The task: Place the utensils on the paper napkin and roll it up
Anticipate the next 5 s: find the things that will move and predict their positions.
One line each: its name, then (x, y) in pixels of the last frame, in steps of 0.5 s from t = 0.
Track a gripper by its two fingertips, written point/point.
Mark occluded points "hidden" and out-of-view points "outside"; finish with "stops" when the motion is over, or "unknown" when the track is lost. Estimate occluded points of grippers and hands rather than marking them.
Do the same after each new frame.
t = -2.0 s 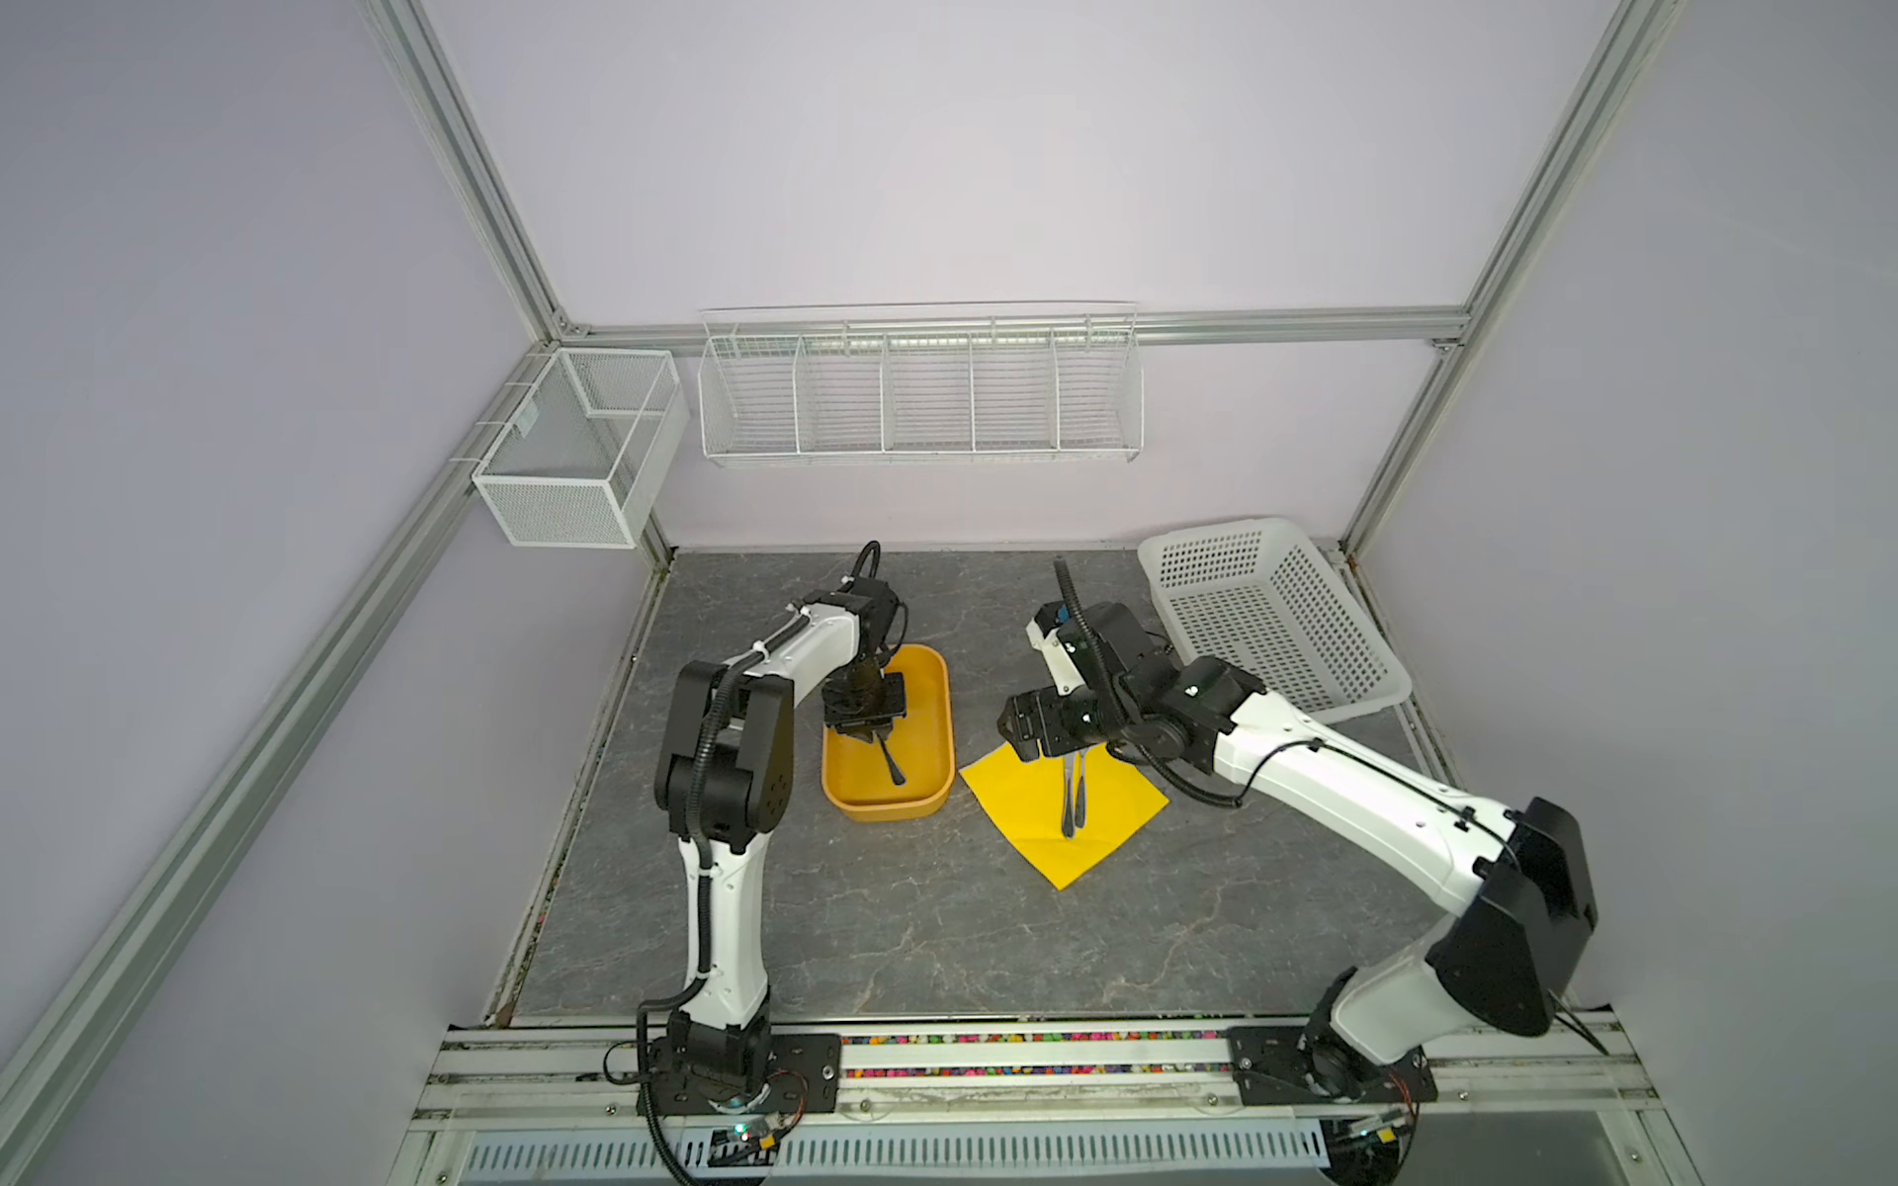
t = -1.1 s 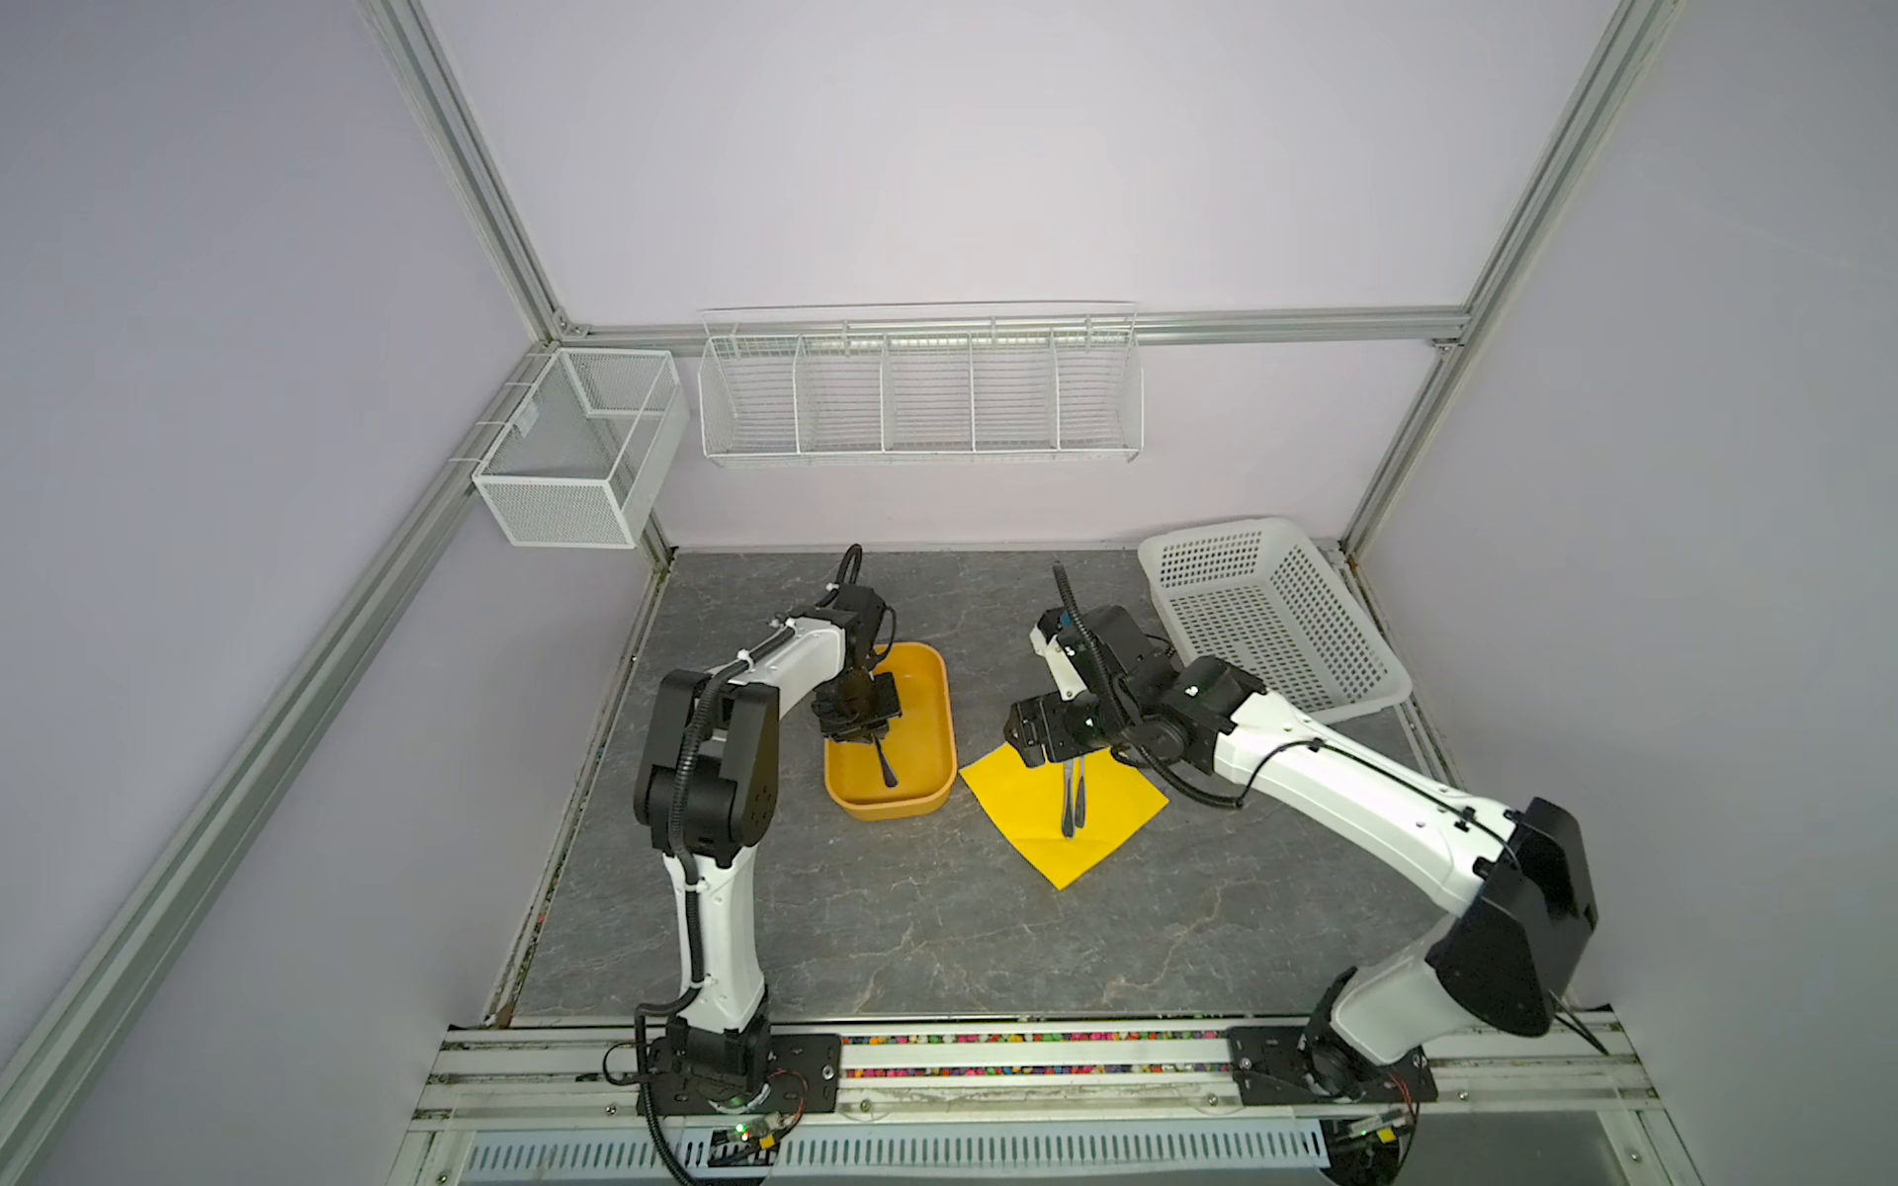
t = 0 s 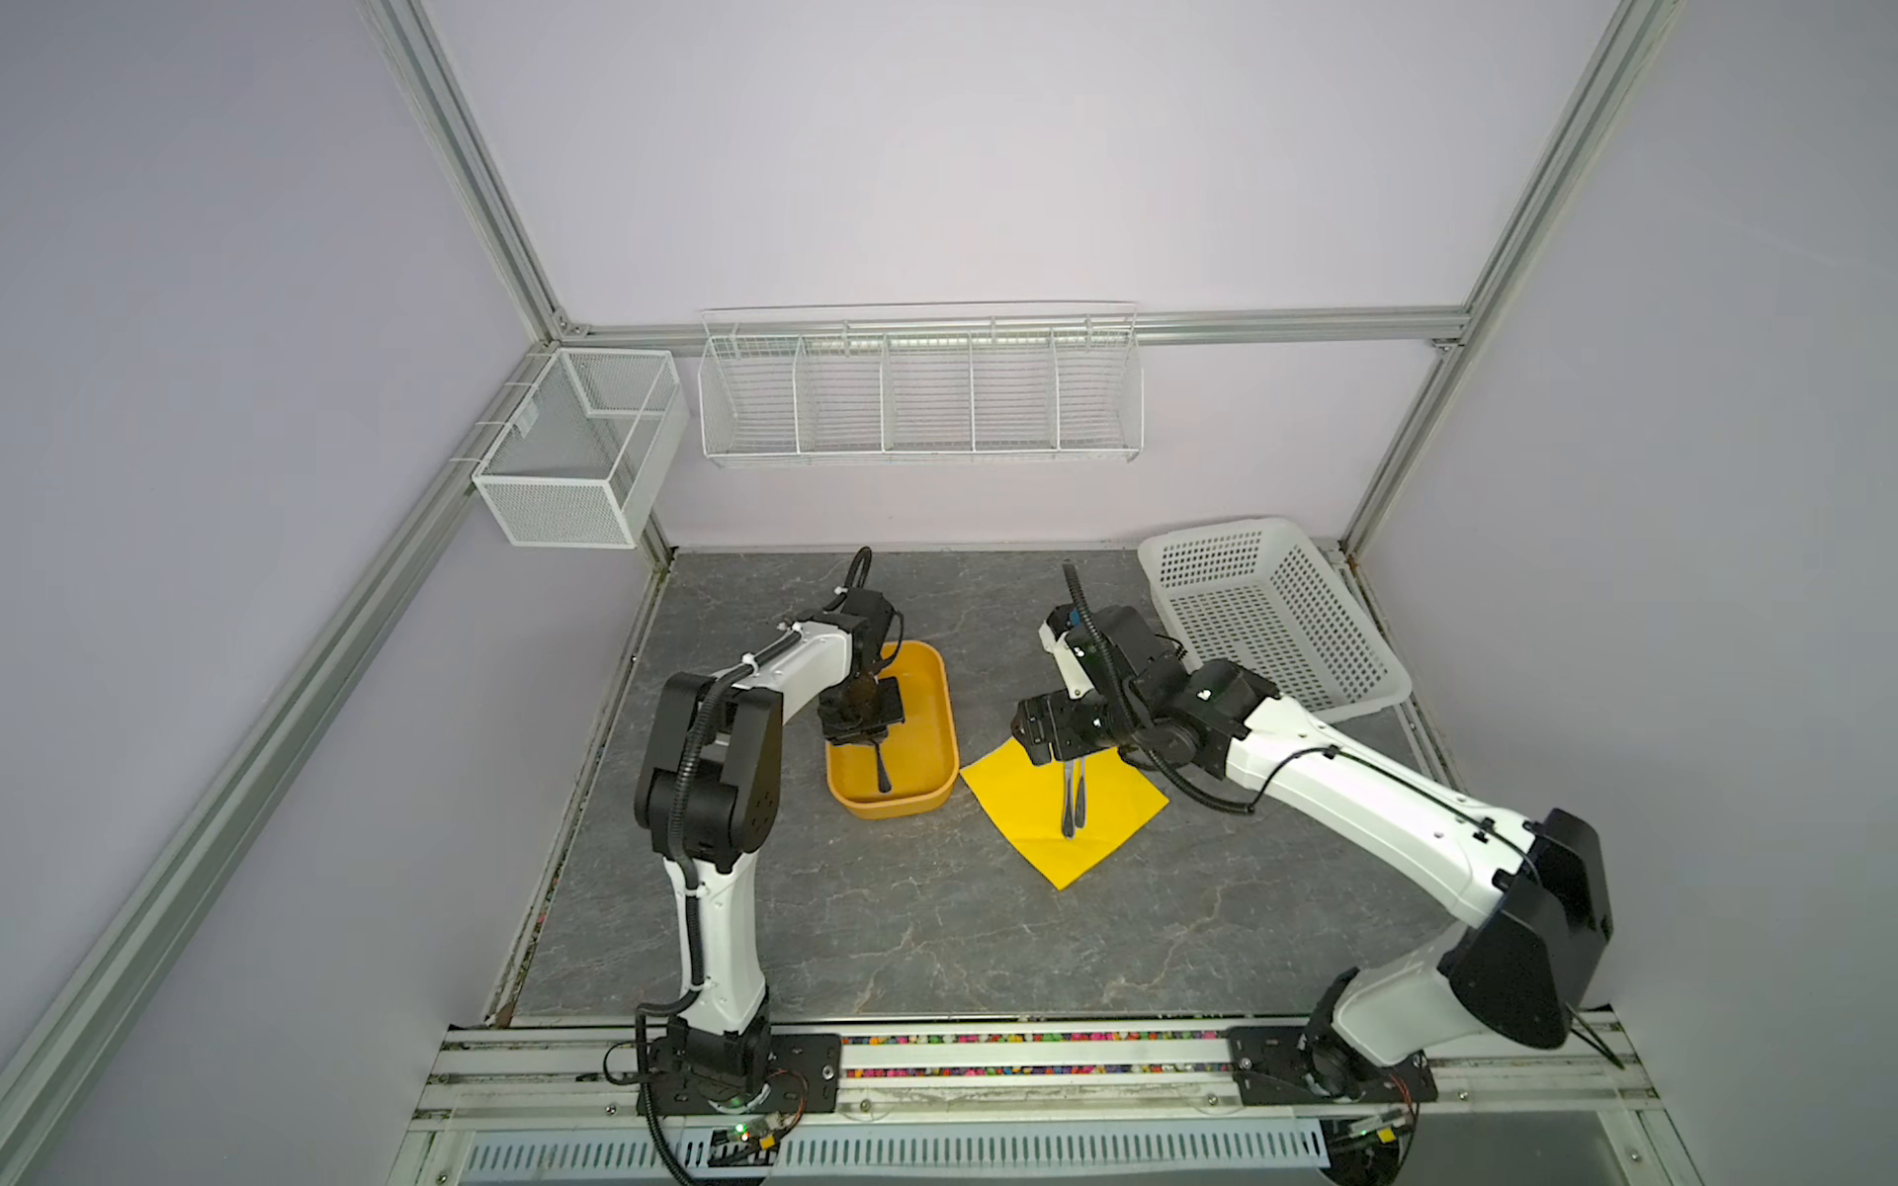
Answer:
metal spoon: (875, 741) (877, 744) (875, 744) (899, 731) (923, 717) (975, 732) (1037, 768) stops
left gripper: (866, 744)/(884, 738) (868, 741)/(883, 738) (866, 741)/(881, 738) (891, 724)/(905, 722) (916, 707)/(929, 706) (969, 722)/(981, 722) (1030, 761)/(1042, 761) (1036, 767)/(1049, 767) (1026, 770)/(1042, 769) (995, 766)/(1016, 765) (965, 763)/(990, 760)
right gripper: (1011, 729)/(1032, 765) (1015, 730)/(1035, 765) (1017, 732)/(1038, 768) (1034, 732)/(1051, 769) (1051, 732)/(1063, 770) (1081, 732)/(1087, 771) (1115, 736)/(1117, 774) (1125, 741)/(1126, 780) (1125, 751)/(1131, 790) (1121, 776)/(1134, 816) (1117, 801)/(1138, 842)

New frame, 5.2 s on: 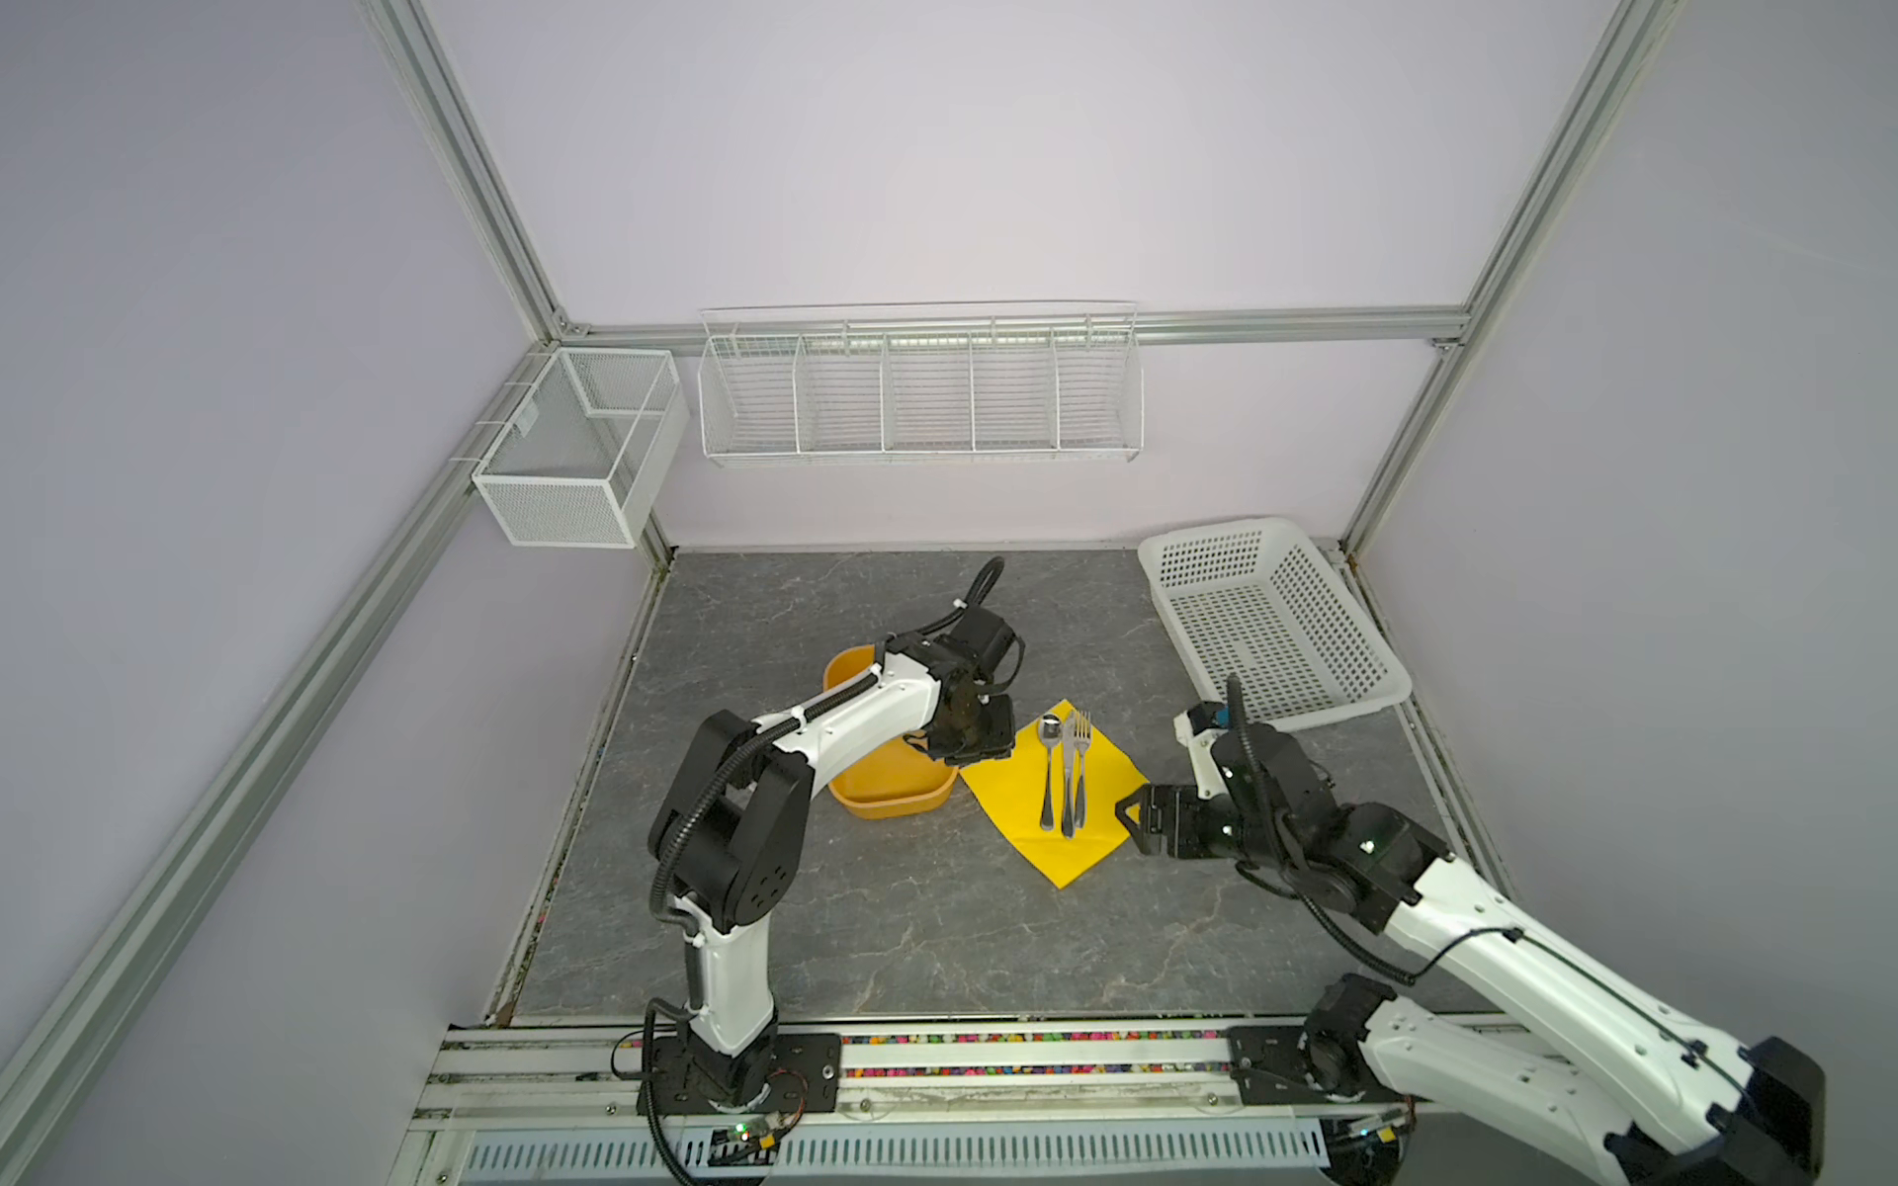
left gripper: (955, 762)/(982, 759) (927, 769)/(953, 768) (907, 772)/(930, 772) (899, 774)/(922, 774) (911, 782)/(934, 781) (948, 806)/(970, 803) (985, 831)/(1006, 826) (1012, 833)/(1033, 827) stops
right gripper: (1115, 809)/(1139, 851) (1063, 849)/(1093, 884) (1023, 869)/(1054, 897) (1011, 865)/(1044, 892) (1003, 839)/(1034, 866) (1015, 820)/(1042, 848) (1027, 801)/(1049, 830) (1048, 804)/(1067, 832) (1060, 820)/(1073, 842) stops

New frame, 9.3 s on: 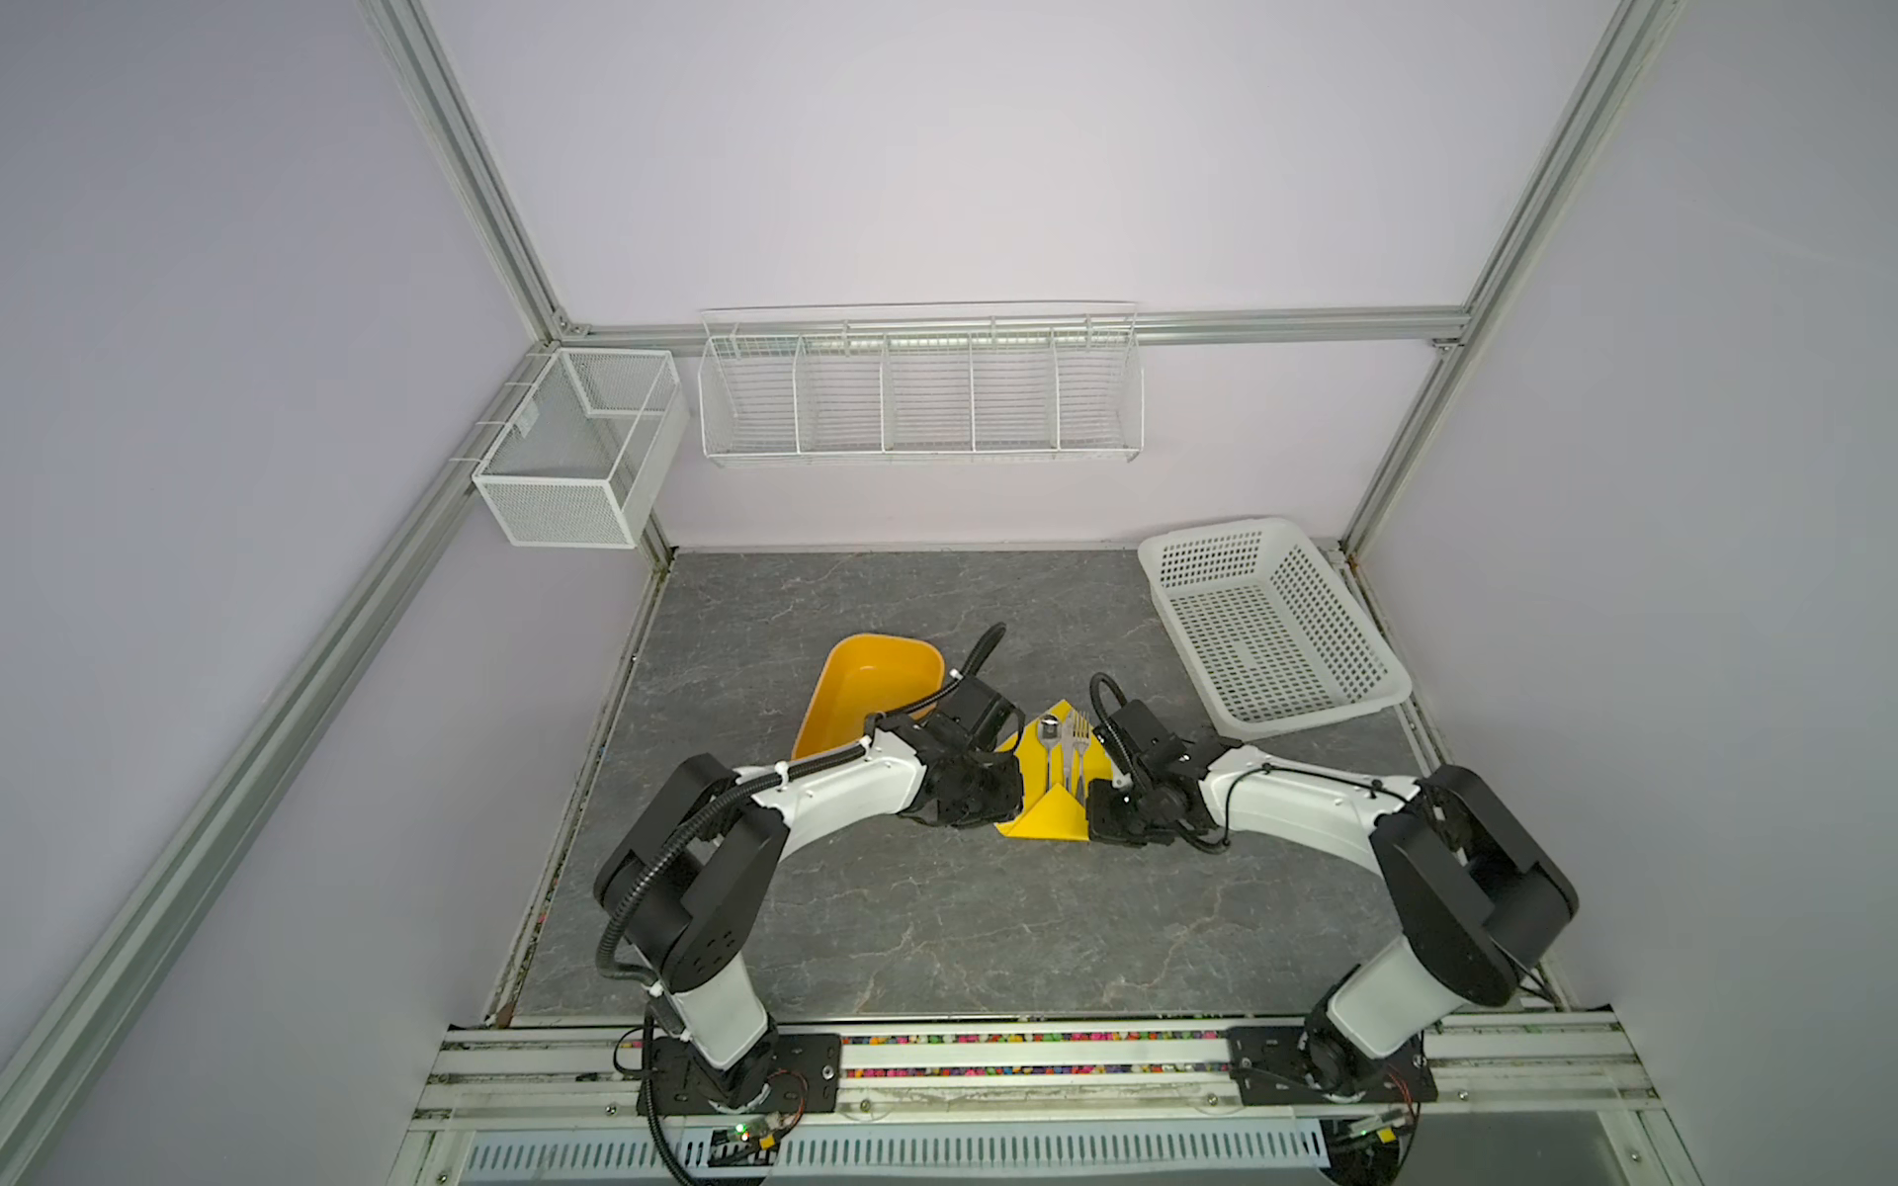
left gripper: (993, 821)/(1014, 815) (1017, 822)/(1038, 817) (1041, 824)/(1062, 818) (1057, 825)/(1077, 819) stops
right gripper: (1088, 827)/(1094, 842) (1088, 827)/(1094, 842) (1088, 827)/(1094, 842) (1090, 826)/(1096, 841) (1109, 818)/(1116, 834) (1135, 808)/(1145, 825) (1114, 788)/(1130, 808) (1085, 787)/(1119, 817) (1081, 791)/(1117, 819) (1081, 774)/(1110, 800) (1082, 773)/(1115, 796)

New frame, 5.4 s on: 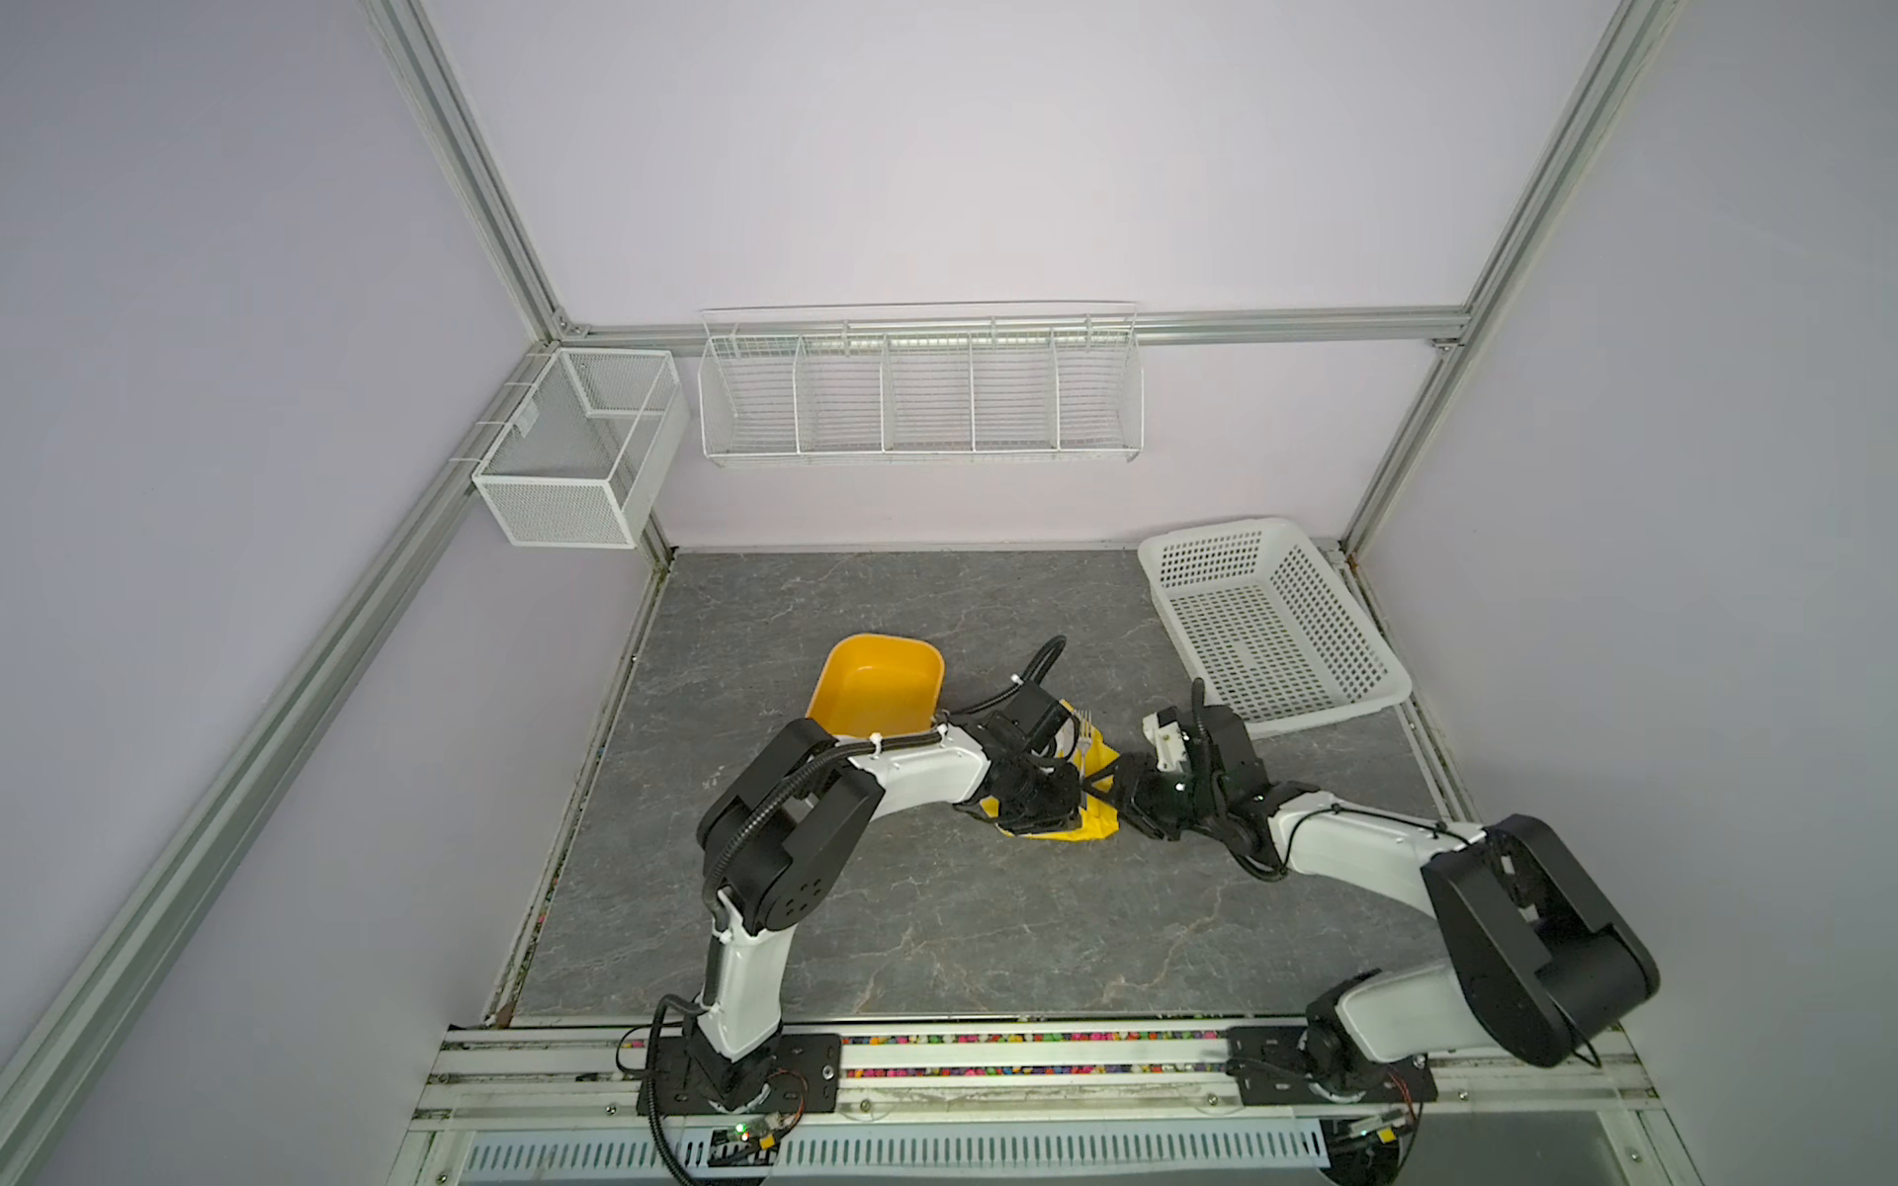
left gripper: (1059, 827)/(1079, 821) (1059, 827)/(1079, 821) (1057, 826)/(1078, 821) (1054, 825)/(1075, 819) (1053, 824)/(1074, 818) (1047, 820)/(1068, 814) (1034, 821)/(1055, 815) (1020, 824)/(1041, 818) (1019, 820)/(1040, 811) (1006, 799)/(1026, 789) (1012, 768)/(1033, 755)
right gripper: (1079, 783)/(1112, 804) (1077, 759)/(1100, 780) (1082, 775)/(1105, 794) (1087, 790)/(1104, 806) (1084, 785)/(1095, 800) (1082, 784)/(1091, 799) (1075, 787)/(1084, 802) (1063, 788)/(1072, 803) (1040, 783)/(1055, 801) (1035, 789)/(1050, 807) (1028, 795)/(1046, 811)

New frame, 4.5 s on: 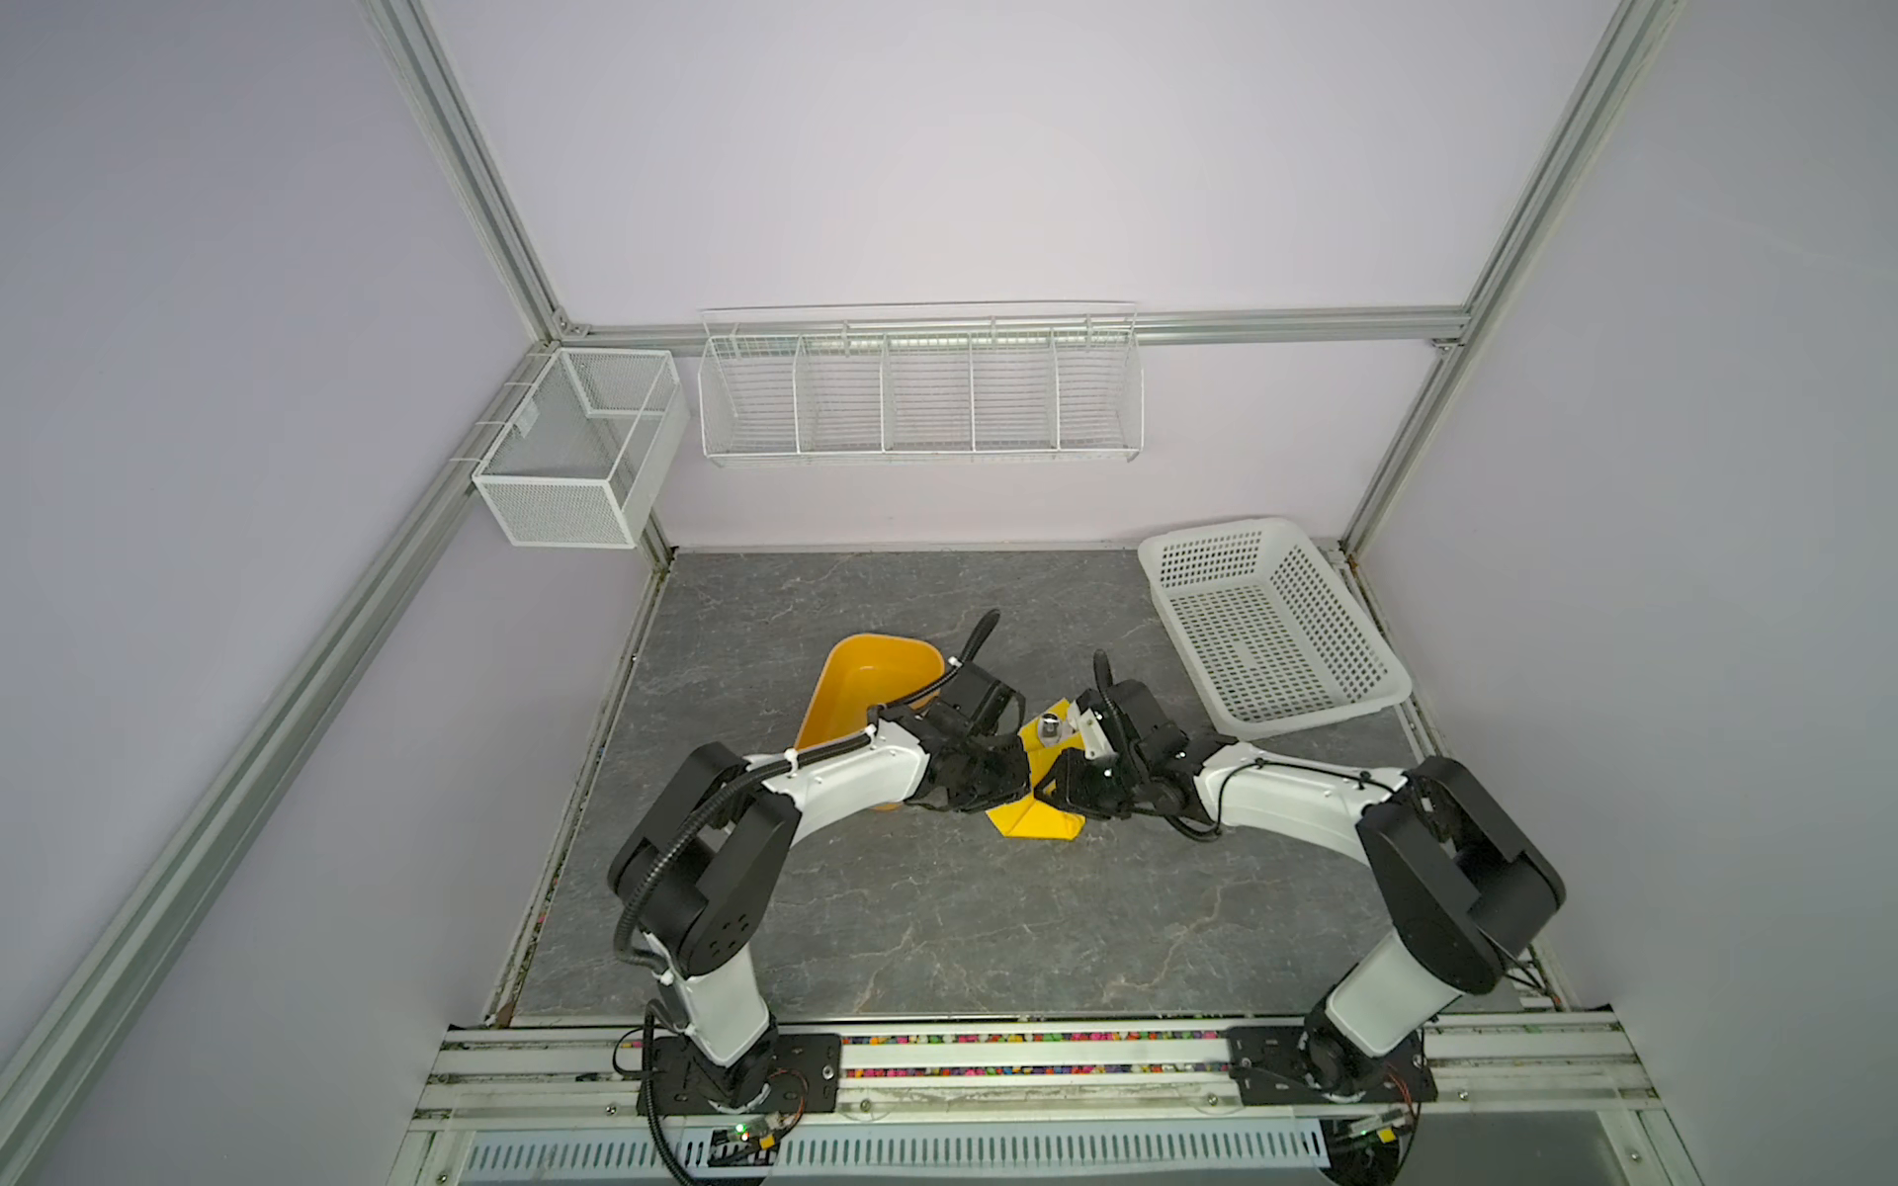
left gripper: (1005, 801)/(1026, 792) (1011, 770)/(1032, 757) (1016, 759)/(1038, 744) (1020, 765)/(1044, 750) (1017, 768)/(1041, 753) (1011, 765)/(1032, 750) (1014, 780)/(1034, 765) (1030, 814)/(1051, 804) stops
right gripper: (1035, 789)/(1050, 806) (1029, 795)/(1046, 811) (1025, 796)/(1044, 812) (1023, 792)/(1044, 812) (1023, 798)/(1047, 815) (1065, 771)/(1079, 795) (1104, 803)/(1121, 824) (1104, 802)/(1128, 824) (1103, 782)/(1129, 806) (1089, 763)/(1120, 789) (1074, 778)/(1111, 803)

